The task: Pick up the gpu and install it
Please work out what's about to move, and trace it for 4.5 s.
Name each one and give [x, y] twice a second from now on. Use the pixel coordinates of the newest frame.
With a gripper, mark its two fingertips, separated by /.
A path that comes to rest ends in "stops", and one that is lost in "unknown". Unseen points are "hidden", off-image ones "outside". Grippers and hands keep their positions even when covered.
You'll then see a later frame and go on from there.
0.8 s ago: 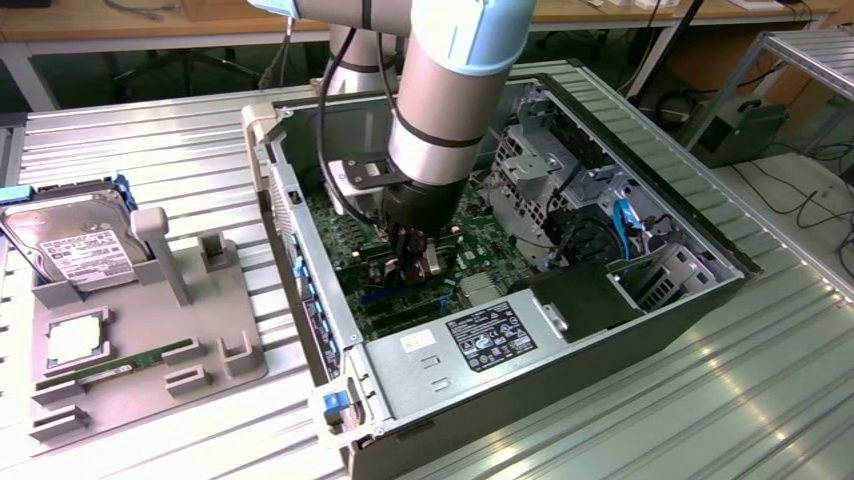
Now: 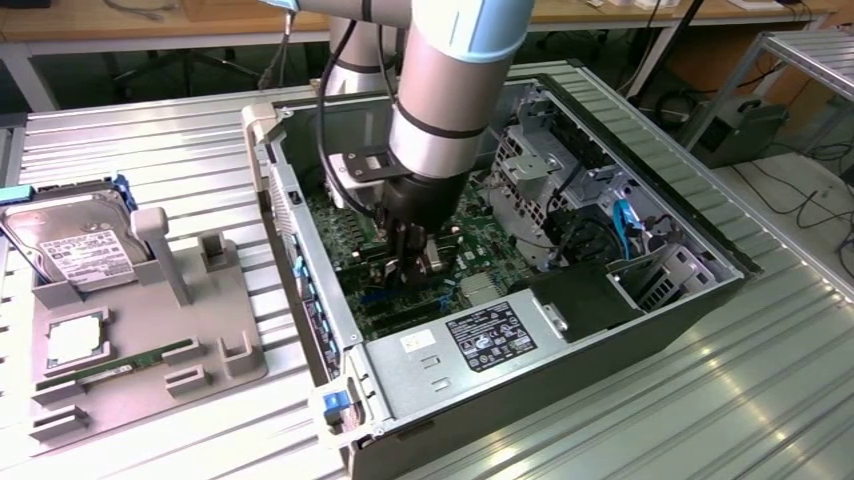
gripper: [394, 266]/[403, 286] [396, 253]/[405, 272] [401, 254]/[402, 256] [399, 251]/[400, 252] [399, 250]/[399, 251] [399, 250]/[399, 251] [399, 250]/[399, 251] [398, 252]/[399, 252] [395, 257]/[395, 257] [393, 261]/[394, 261]

